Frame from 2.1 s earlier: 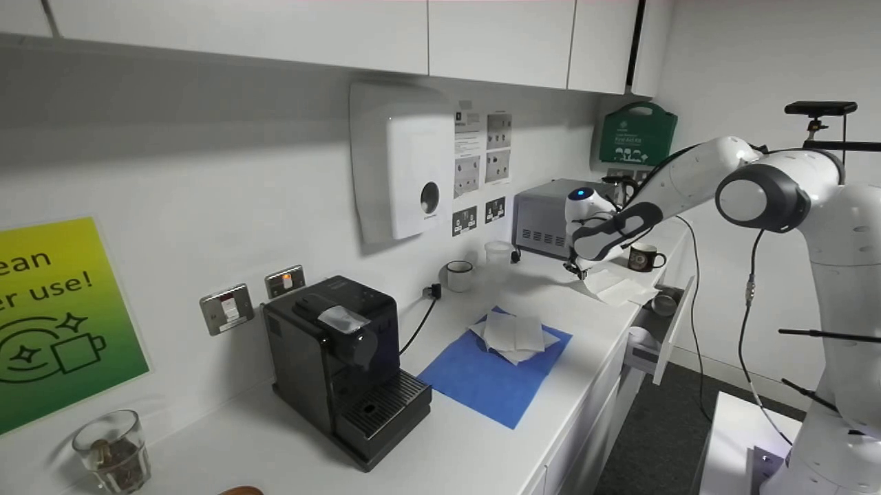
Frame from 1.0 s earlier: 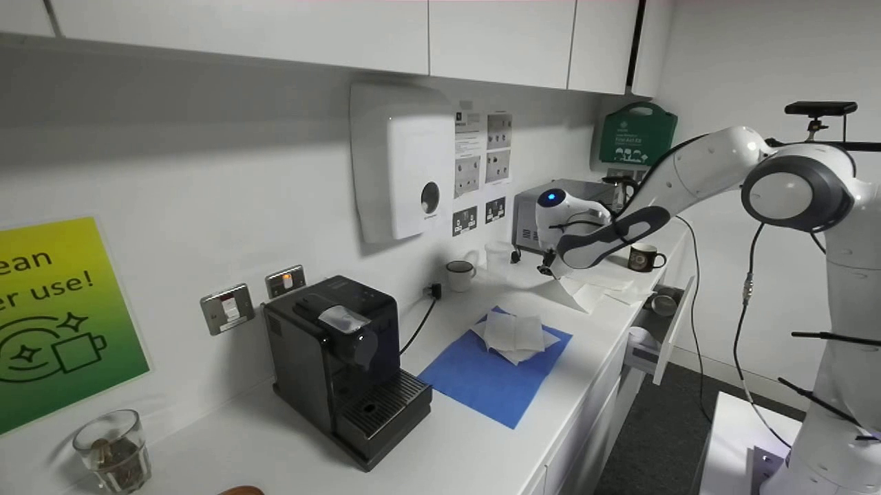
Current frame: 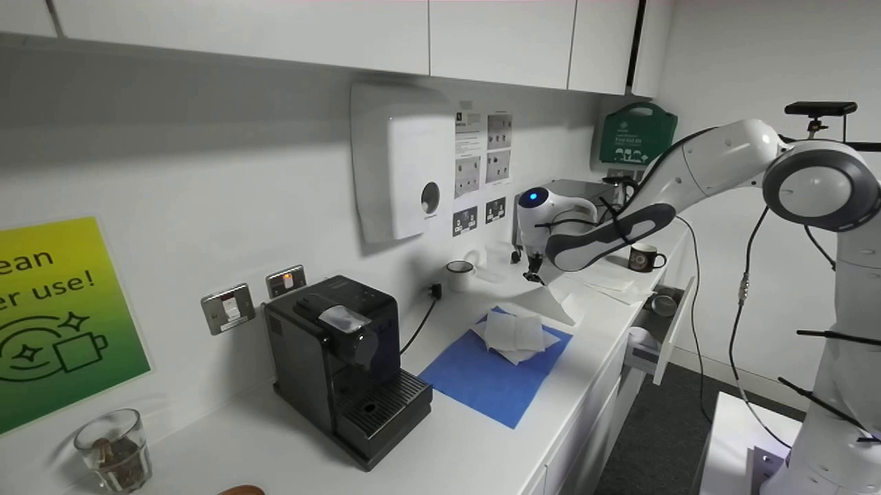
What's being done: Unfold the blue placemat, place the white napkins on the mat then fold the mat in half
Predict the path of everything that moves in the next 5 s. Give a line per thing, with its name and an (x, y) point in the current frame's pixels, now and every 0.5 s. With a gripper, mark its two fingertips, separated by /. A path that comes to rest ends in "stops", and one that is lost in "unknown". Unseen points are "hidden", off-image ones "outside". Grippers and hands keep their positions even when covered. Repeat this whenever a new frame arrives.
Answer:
white paper napkin: (546, 302) (546, 302) (546, 302) (539, 305) (531, 307) (524, 310) (521, 320) (519, 328) stops
gripper: (544, 282)/(544, 282) (546, 281)/(546, 281) (546, 282)/(546, 282) (536, 285)/(536, 285) (527, 284)/(527, 284) (522, 277)/(522, 277) (518, 284)/(518, 284) (513, 296)/(513, 296) (508, 297)/(508, 297) (505, 295)/(504, 296) (510, 284)/(496, 301)

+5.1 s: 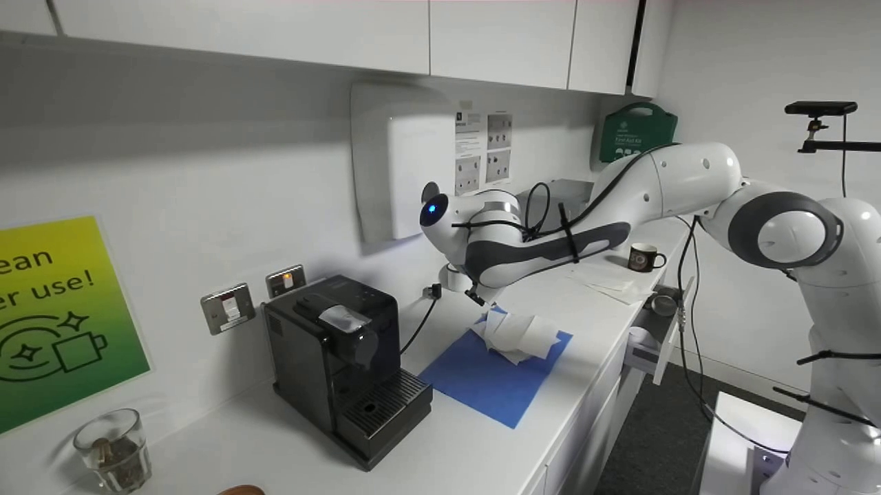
gripper: (511, 281)/(494, 301) (510, 278)/(487, 303) (525, 299)/(502, 321) (550, 326)/(534, 349) (557, 327)/(540, 349) (554, 335)/(538, 358) (540, 348)/(528, 377) (532, 348)/(525, 383) (517, 356)/(512, 394) (515, 359)/(518, 397) (510, 359)/(513, 396)

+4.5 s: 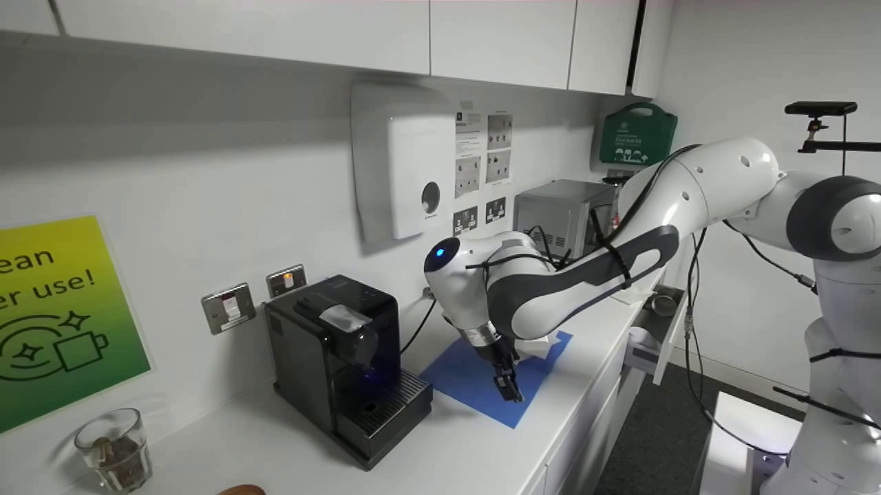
gripper: (515, 360)/(519, 398) (510, 359)/(513, 396) (511, 360)/(513, 398) (510, 371)/(504, 412) (507, 370)/(503, 415) (500, 368)/(497, 413) (500, 375)/(499, 422) (500, 381)/(500, 429) (504, 379)/(505, 428) stops

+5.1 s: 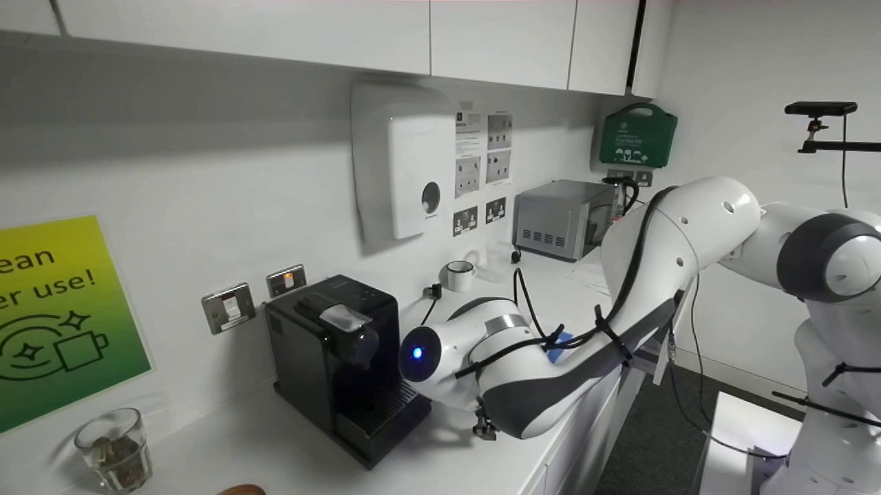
gripper: (499, 378)/(497, 424) (493, 380)/(490, 425) (503, 382)/(501, 427) (509, 382)/(508, 427) (508, 382)/(508, 427) (512, 380)/(512, 425) (514, 386)/(514, 418) (514, 395)/(515, 409) (511, 386)/(510, 424) (502, 385)/(497, 428) (503, 382)/(499, 425)

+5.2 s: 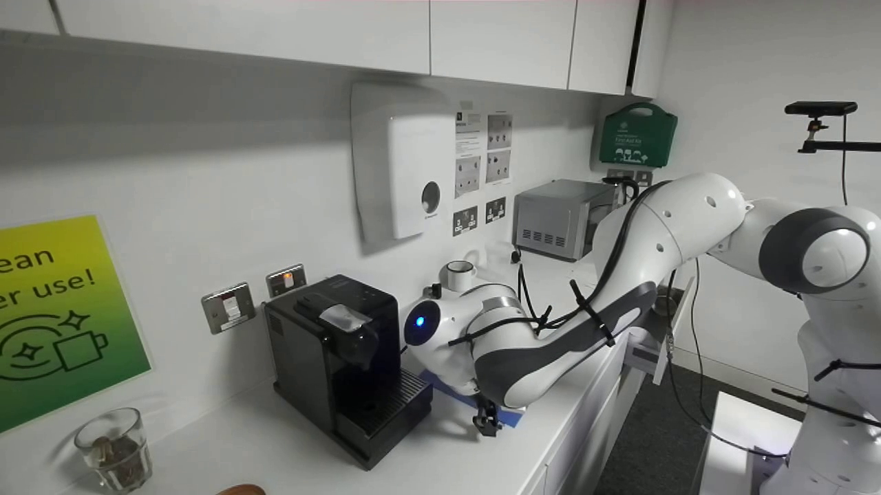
gripper: (505, 381)/(500, 424) (510, 379)/(507, 420) (512, 392)/(510, 410) (511, 401)/(511, 402) (512, 392)/(511, 414) (511, 390)/(511, 433) (513, 393)/(508, 436) (545, 400)/(540, 445) (547, 390)/(549, 435) (538, 385)/(542, 429) (526, 382)/(532, 425)

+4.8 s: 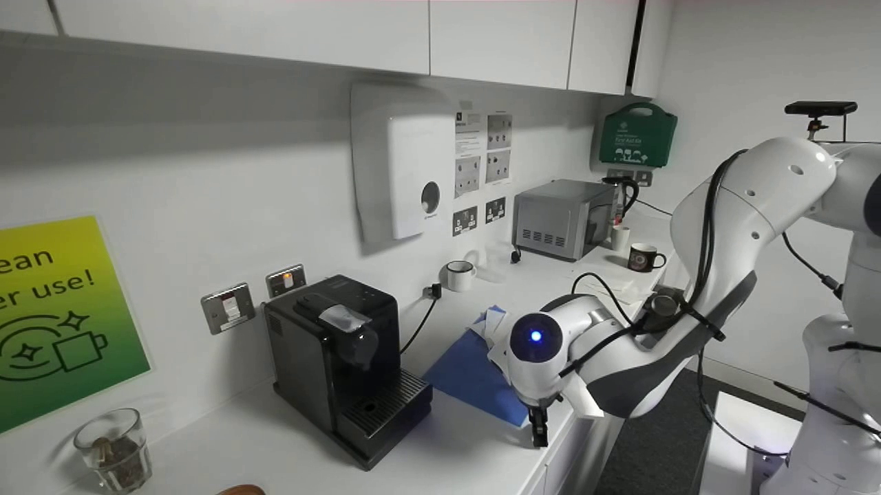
gripper: (532, 385)/(537, 428) (519, 380)/(526, 422) (514, 380)/(521, 419) (512, 391)/(515, 407) (513, 398)/(513, 399) (519, 390)/(519, 390) (517, 382)/(517, 383) (507, 379)/(507, 379) (510, 380)/(510, 380) (523, 378)/(523, 379) (527, 379)/(527, 379)

